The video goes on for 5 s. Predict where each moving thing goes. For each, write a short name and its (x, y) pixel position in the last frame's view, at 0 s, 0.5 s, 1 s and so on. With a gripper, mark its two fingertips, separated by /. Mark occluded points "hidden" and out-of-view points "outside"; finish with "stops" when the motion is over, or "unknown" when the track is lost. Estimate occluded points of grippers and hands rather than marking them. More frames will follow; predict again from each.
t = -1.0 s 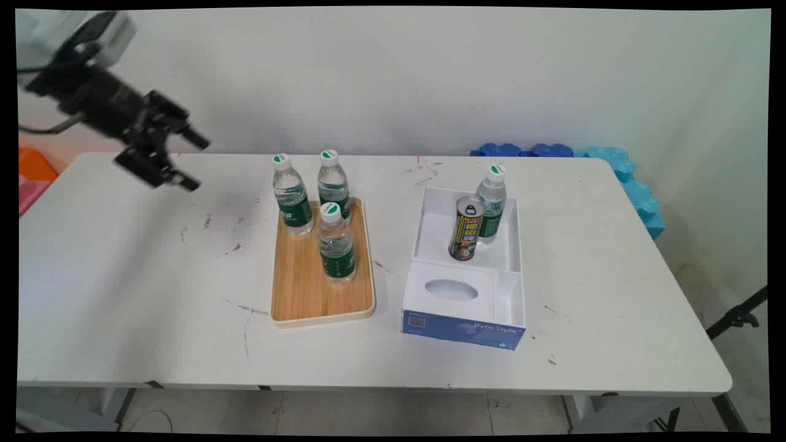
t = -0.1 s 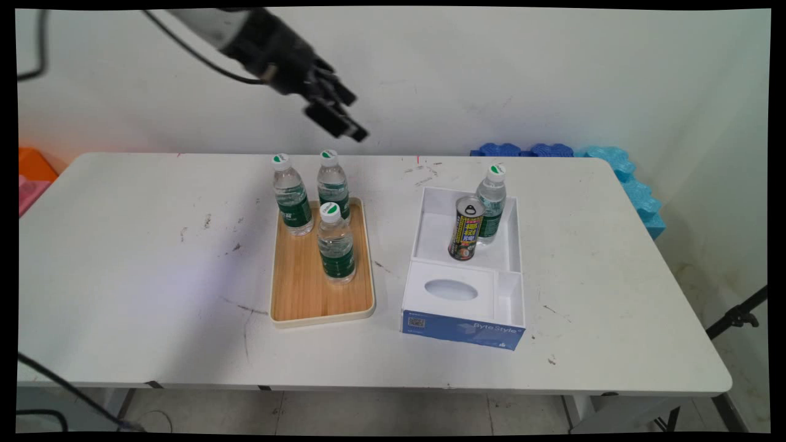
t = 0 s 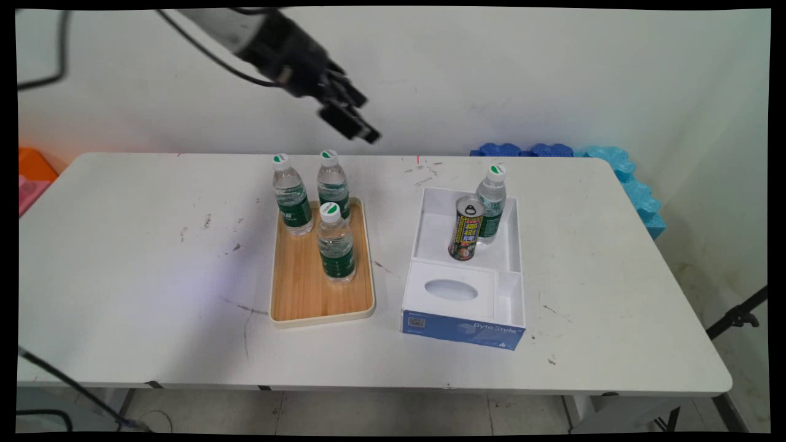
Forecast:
clear water bottle with green label: (490, 205) (490, 205) (490, 205) (490, 205) (490, 205) (495, 204) (497, 205) (501, 194) (502, 166) (478, 151) (440, 142)
black robot gripper: (376, 138)/(365, 102) (436, 157)/(420, 122) (475, 180)/(462, 153) (489, 193)/(478, 167) (504, 205)/(494, 180) (513, 213)/(503, 189) (515, 211)/(508, 192) (522, 199)/(513, 181) (522, 172)/(514, 154) (497, 157)/(489, 134) (459, 149)/(452, 122)

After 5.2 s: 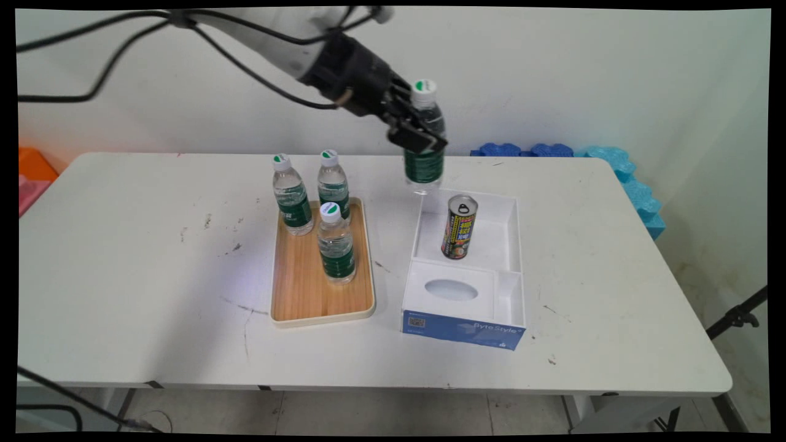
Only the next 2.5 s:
clear water bottle with green label: (424, 139) (373, 140) (306, 172) (267, 206) (266, 220) (274, 232)
black robot gripper: (443, 146)/(436, 118) (390, 148)/(383, 116) (318, 180)/(318, 147) (278, 217)/(281, 181) (280, 228)/(282, 197) (291, 238)/(290, 211)

